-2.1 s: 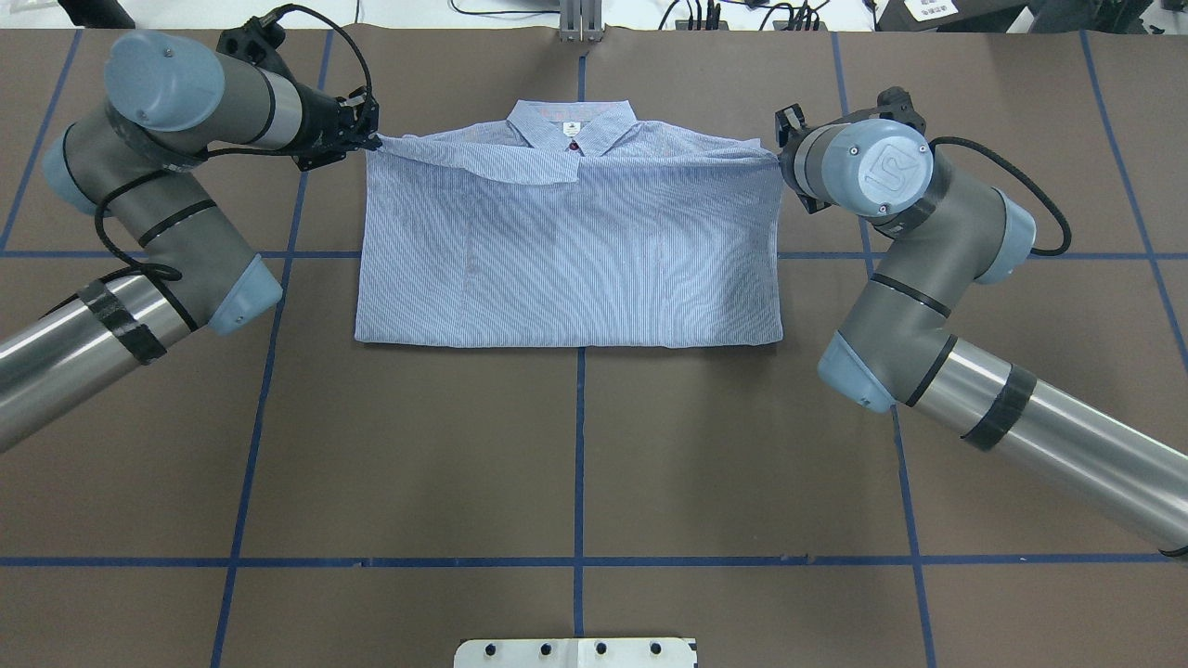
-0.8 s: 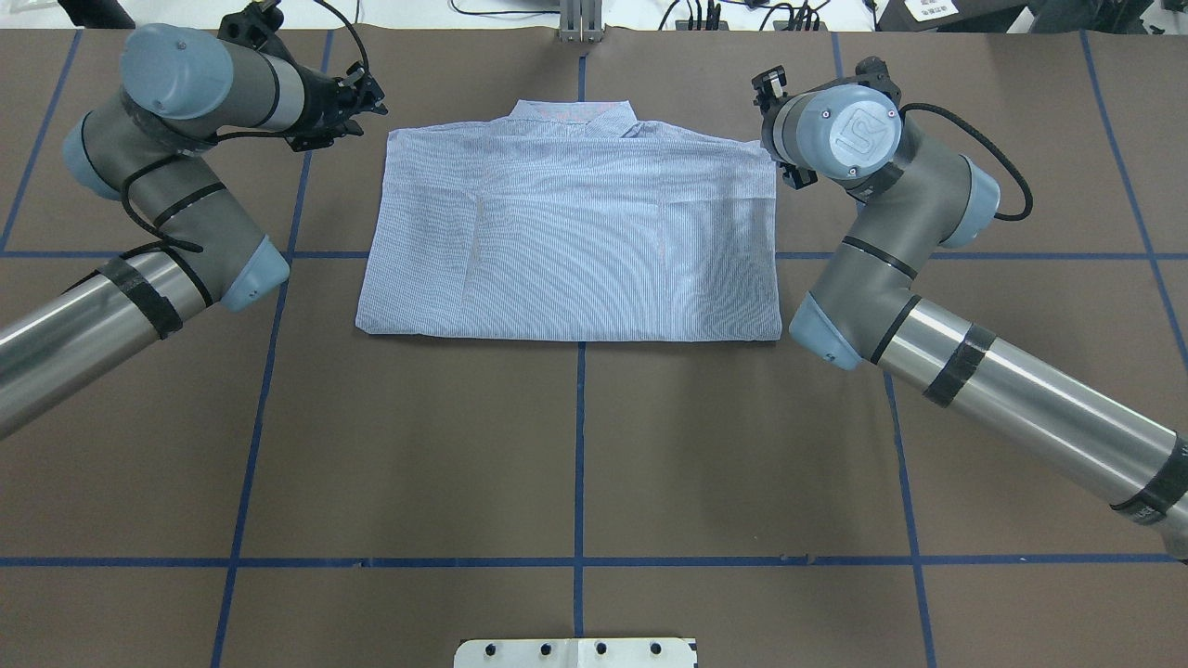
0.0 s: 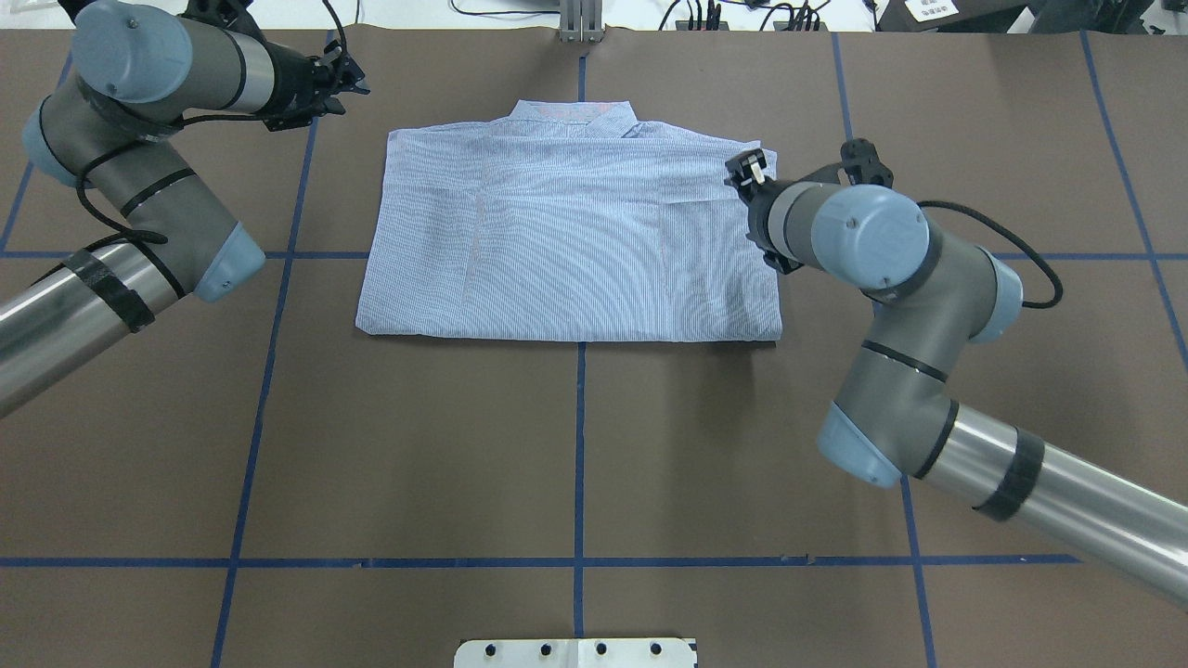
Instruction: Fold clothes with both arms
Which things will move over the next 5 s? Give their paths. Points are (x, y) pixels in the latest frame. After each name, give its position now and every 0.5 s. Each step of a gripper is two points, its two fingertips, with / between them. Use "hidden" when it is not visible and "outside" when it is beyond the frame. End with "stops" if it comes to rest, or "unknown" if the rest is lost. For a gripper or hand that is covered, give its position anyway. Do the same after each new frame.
robot's right gripper: (739, 225)/(761, 273) (755, 277)/(779, 322) (751, 296)/(776, 340) (762, 314)/(788, 356) (762, 320)/(784, 356) (770, 335)/(771, 338) (769, 334)/(769, 334) (766, 329)/(767, 329) (751, 320)/(763, 341) (733, 309)/(758, 354) (726, 301)/(746, 345)

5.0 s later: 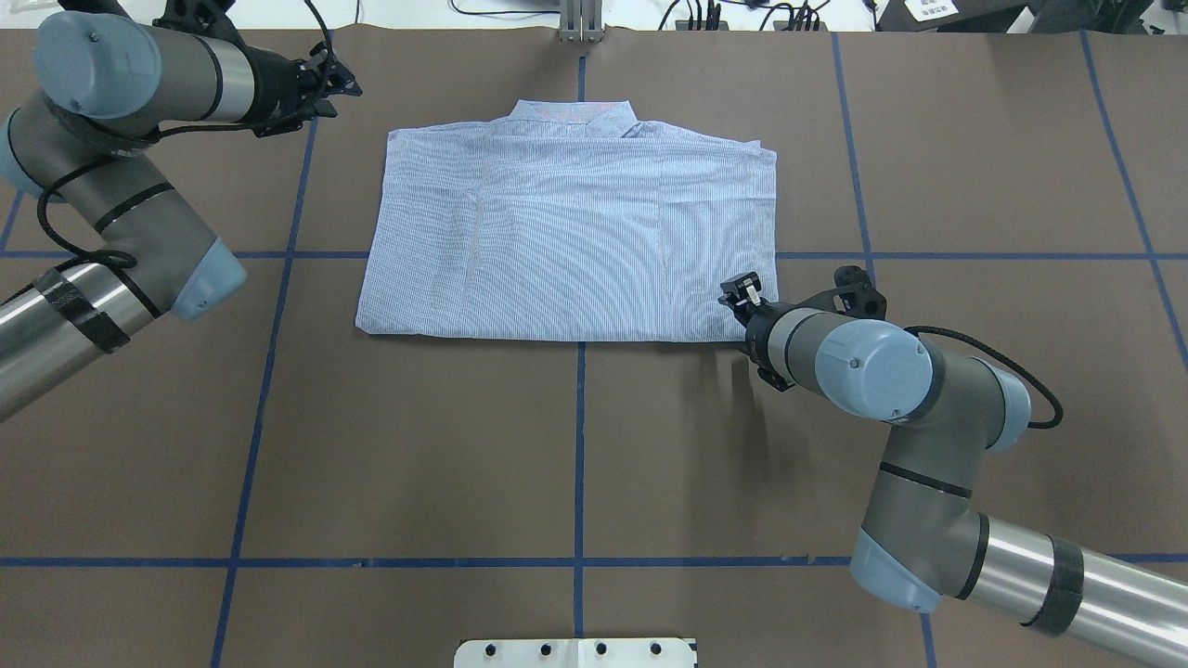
light blue striped shirt: (572, 230) (572, 230) (572, 230) (574, 233) (586, 256) (624, 346) (650, 427) stops
robot's left gripper: (335, 110)/(359, 90) (336, 109)/(359, 89) (336, 109)/(359, 89) (336, 109)/(359, 89) (336, 110)/(358, 90) (342, 118)/(365, 98) (378, 203)/(403, 180) (384, 316)/(414, 294) (402, 366)/(433, 345) (395, 380)/(427, 358) (384, 374)/(417, 352)
robot's right gripper: (726, 301)/(746, 345) (729, 301)/(745, 344) (740, 315)/(744, 326) (745, 320)/(745, 321) (749, 359)/(749, 360) (731, 542)/(732, 543) (723, 632)/(741, 654) (716, 473)/(757, 543) (744, 339)/(785, 408) (737, 295)/(777, 361) (735, 293)/(774, 359)

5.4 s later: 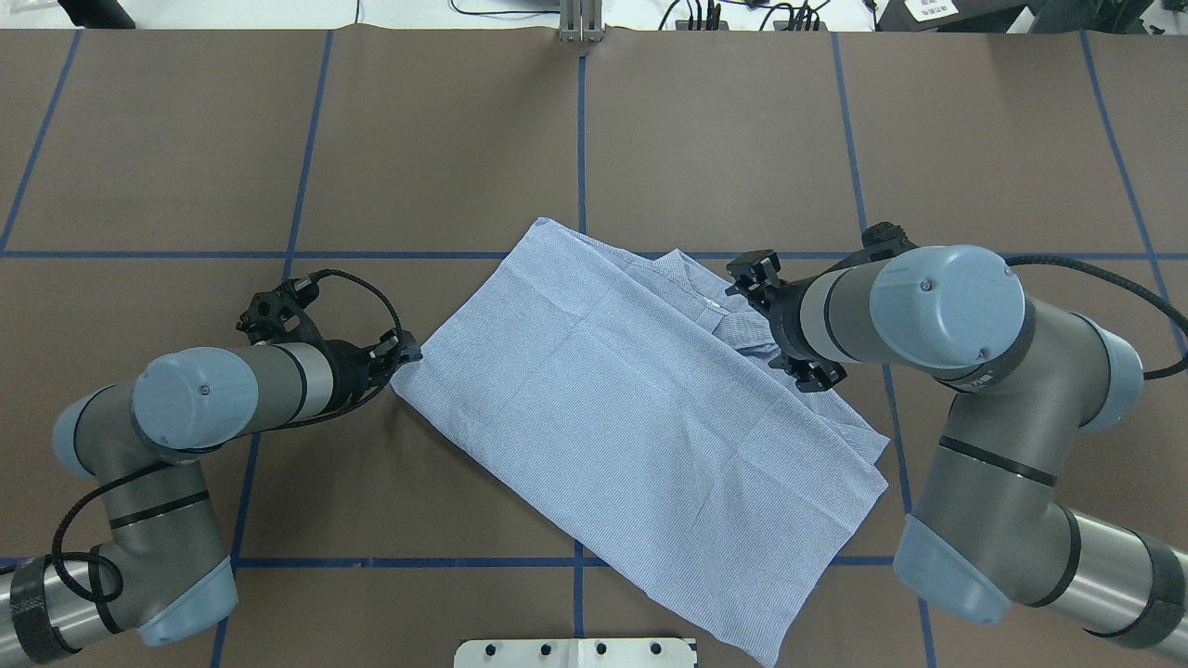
light blue striped shirt: (650, 427) (650, 427) (647, 427) (631, 418) (594, 380) (566, 340) (559, 330) stops
robot's left gripper: (386, 374)/(418, 353) (394, 387)/(423, 368) (405, 385)/(418, 376) (399, 339)/(400, 338) (425, 197)/(427, 197) (452, 126)/(461, 122) (418, 131)/(448, 117) (407, 137)/(437, 123) (400, 140)/(429, 127) stops
robot's right gripper: (735, 293)/(774, 359) (734, 293)/(774, 359) (734, 293)/(774, 359) (733, 294)/(772, 360) (714, 303)/(754, 369) (675, 352)/(718, 414) (644, 461)/(689, 518) (651, 468)/(692, 525) (649, 449)/(683, 498) (644, 450)/(673, 493) (652, 474)/(653, 476)

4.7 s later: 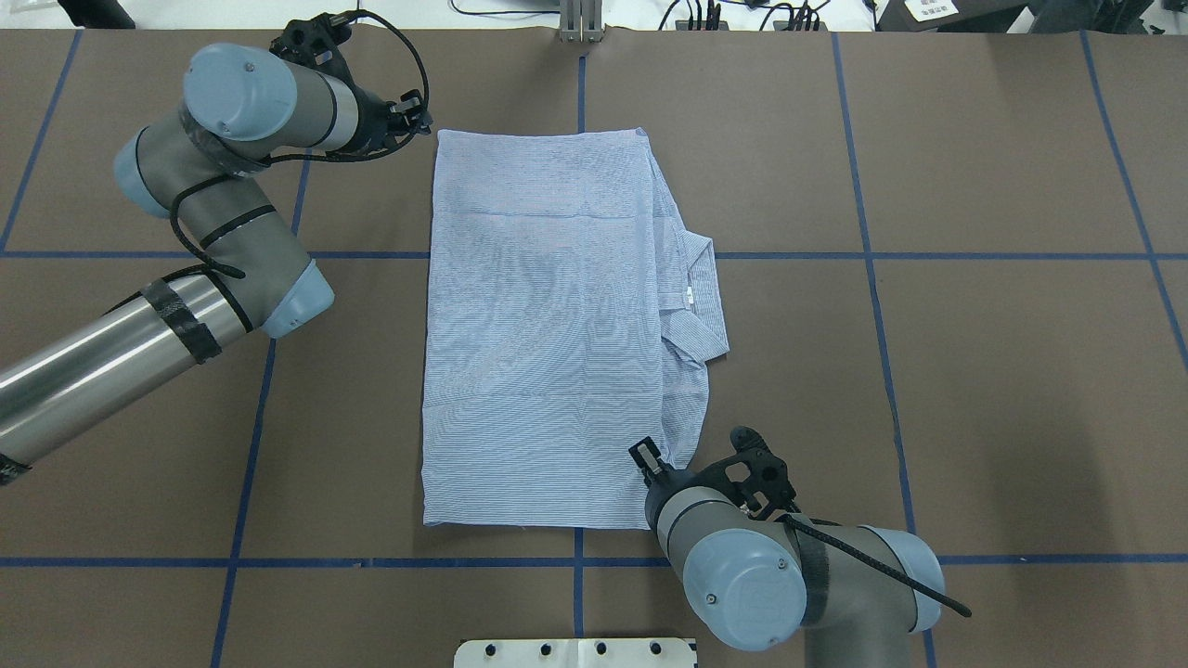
robot's left gripper: (397, 143)/(427, 129) (397, 143)/(427, 129) (397, 143)/(427, 129) (398, 143)/(427, 129) (386, 150)/(416, 135) (360, 260)/(387, 238) (404, 441)/(430, 416) (416, 512)/(442, 489) (431, 526)/(458, 504) (441, 523)/(459, 509) (449, 517)/(450, 517)
robot's right gripper: (647, 460)/(663, 483) (650, 476)/(653, 480) (639, 466)/(662, 501) (642, 476)/(651, 492) (650, 481)/(651, 482) (663, 481)/(664, 482) stops

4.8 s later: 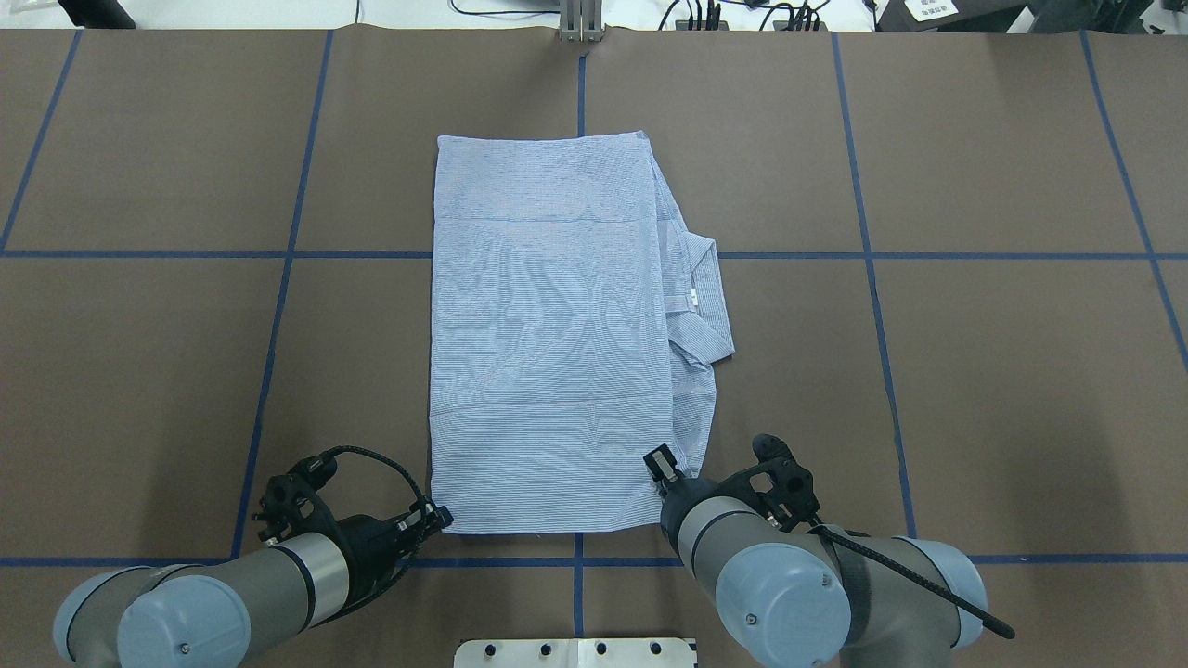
light blue striped shirt: (562, 336) (565, 345) (566, 363) (560, 330) (555, 303) (550, 286) (545, 264) (543, 238) (546, 218) stops
robot's left gripper: (448, 515)/(449, 515) (462, 523)/(463, 523) (478, 523)/(478, 523) (447, 397)/(447, 396) (456, 311)/(456, 311) (430, 252)/(431, 252) (413, 213)/(414, 212) (404, 167)/(404, 166) (398, 128)/(399, 128) (414, 121)/(414, 121) (414, 119)/(415, 118)
robot's right gripper: (662, 478)/(663, 480) (671, 481)/(672, 483) (696, 459)/(697, 460) (680, 353)/(681, 354) (656, 287)/(657, 288) (640, 228)/(641, 230) (627, 199)/(628, 200) (628, 162)/(629, 163) (635, 124)/(636, 126) (633, 124)/(634, 125) (629, 112)/(637, 127)

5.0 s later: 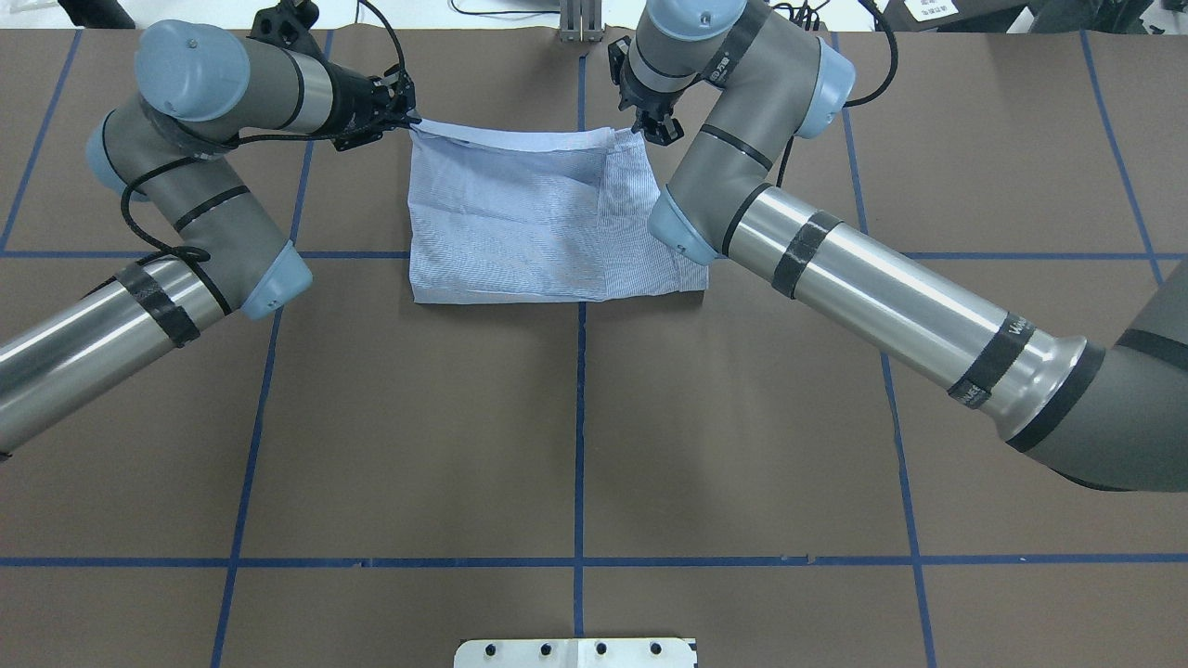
robot's left gripper: (415, 119)/(416, 119) (382, 89)/(412, 62) (375, 69)/(406, 42) (370, 69)/(402, 42) (372, 70)/(403, 43) (368, 68)/(399, 41) (344, 66)/(375, 38) (277, 54)/(308, 28) (264, 52)/(296, 26) (260, 53)/(292, 27) (244, 66)/(275, 40)
robot's right gripper: (630, 114)/(637, 126) (620, 61)/(653, 115) (628, 104)/(664, 159) (639, 177)/(678, 229) (661, 195)/(703, 246) (628, 174)/(673, 229) (562, 155)/(602, 207) (537, 181)/(542, 186) (538, 197)/(538, 197) (581, 155)/(581, 155) (606, 77)/(606, 77)

